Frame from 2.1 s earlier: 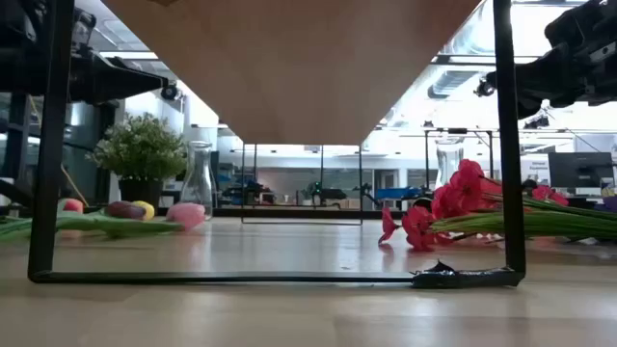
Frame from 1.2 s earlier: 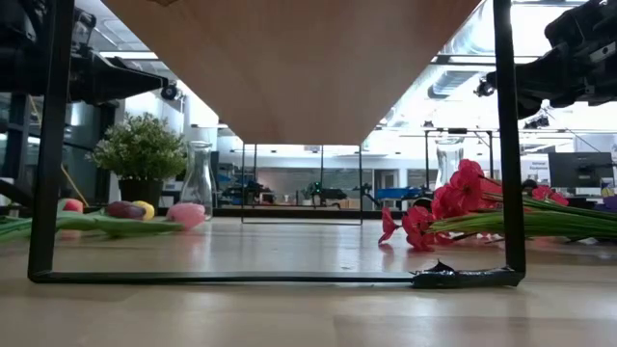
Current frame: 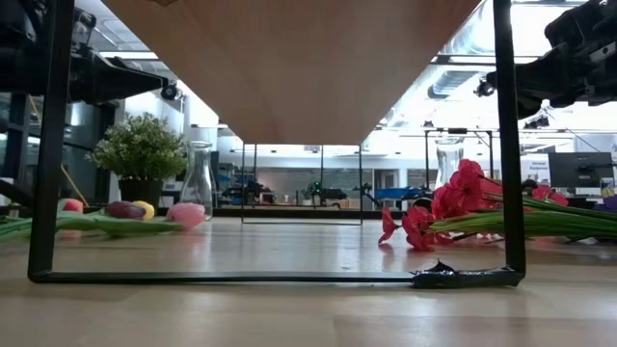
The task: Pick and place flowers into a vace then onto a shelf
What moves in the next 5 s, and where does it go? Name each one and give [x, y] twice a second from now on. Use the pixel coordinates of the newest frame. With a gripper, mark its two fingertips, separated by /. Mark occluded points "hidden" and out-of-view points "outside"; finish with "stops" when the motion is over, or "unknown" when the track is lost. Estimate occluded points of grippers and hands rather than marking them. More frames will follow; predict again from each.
robot's left gripper: [173, 81]/[164, 82] [173, 81]/[164, 82] [173, 81]/[167, 85] [172, 67]/[165, 68] outside outside outside outside outside outside [133, 36]/[154, 18]
robot's right gripper: [488, 76]/[488, 76] [484, 80]/[484, 80] [475, 85]/[475, 85] [475, 80]/[475, 80] outside outside outside outside outside outside outside

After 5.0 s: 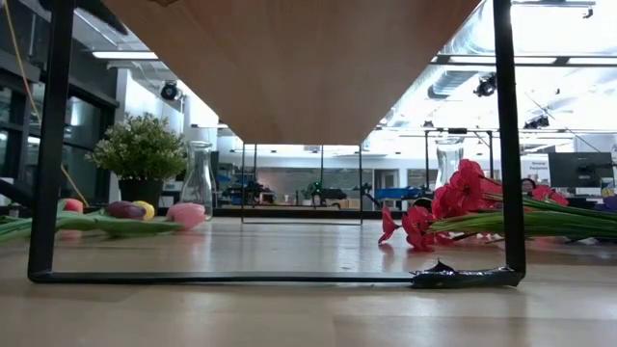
yellow tulip: [98, 216] [98, 216] [98, 216] [98, 216] [98, 216] [98, 216] [101, 215] [105, 215] [109, 214] [109, 208] [110, 166]
robot's left gripper: [133, 36]/[154, 18] [138, 66]/[163, 56] [138, 76]/[163, 68] [122, 114]/[150, 107] [99, 169]/[131, 163] [105, 188]/[138, 187] [101, 209]/[134, 213] [99, 213]/[128, 219] [115, 213]/[120, 214] [116, 210]/[120, 211] [118, 169]/[123, 168]

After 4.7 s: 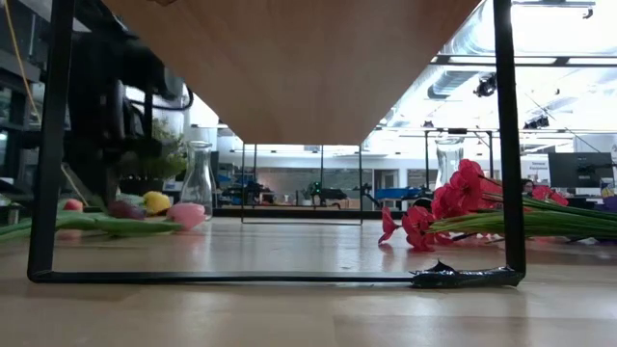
yellow tulip: [108, 203] [112, 141] hidden hidden hidden hidden [225, 69] [222, 70] [221, 73] [226, 80] [227, 85]
robot's left gripper: [113, 199]/[118, 200] [119, 149]/[124, 147] [167, 63]/[170, 61] [189, 6]/[191, 4] outside [219, 7]/[221, 5] [226, 42]/[227, 40] [226, 45]/[228, 43] [226, 47]/[228, 46] [235, 60]/[237, 58] [234, 74]/[236, 73]

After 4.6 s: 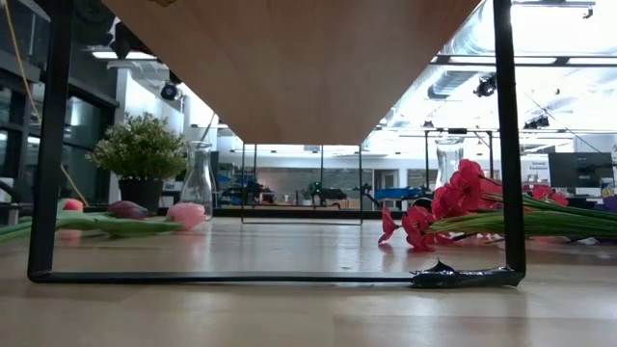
yellow tulip: [228, 82] [227, 86] [225, 90] [224, 93] [220, 97] [211, 103] [208, 109] [206, 114] [204, 120] [202, 124] [201, 126]
robot's left gripper: [236, 62]/[238, 61] [234, 74]/[237, 72] [236, 81]/[239, 78] [235, 89]/[238, 86] [231, 91]/[234, 88] [220, 99]/[224, 95] [219, 104]/[222, 100] [217, 109]/[221, 105] [216, 111]/[219, 107] [214, 115]/[221, 108] [211, 100]/[219, 83]

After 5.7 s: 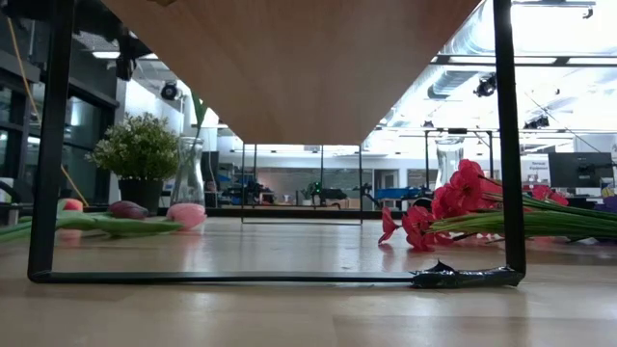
robot's left gripper: [187, 47]/[188, 22] outside outside outside outside outside [55, 40]/[91, 29] [39, 103]/[74, 103] [11, 191]/[55, 192] [25, 214]/[69, 210] [26, 227]/[71, 224]

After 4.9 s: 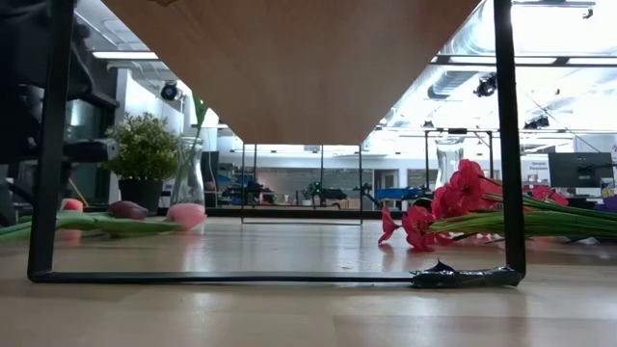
red tulip: [34, 216] [34, 216] [37, 184] [51, 130] [82, 85] hidden hidden hidden hidden [203, 63] [202, 76]
robot's left gripper: [24, 227]/[69, 223] [27, 227]/[70, 224] [55, 222]/[61, 222] [73, 174]/[79, 173] [128, 75]/[133, 74] outside outside outside outside [195, 16]/[198, 16] [193, 33]/[196, 33]

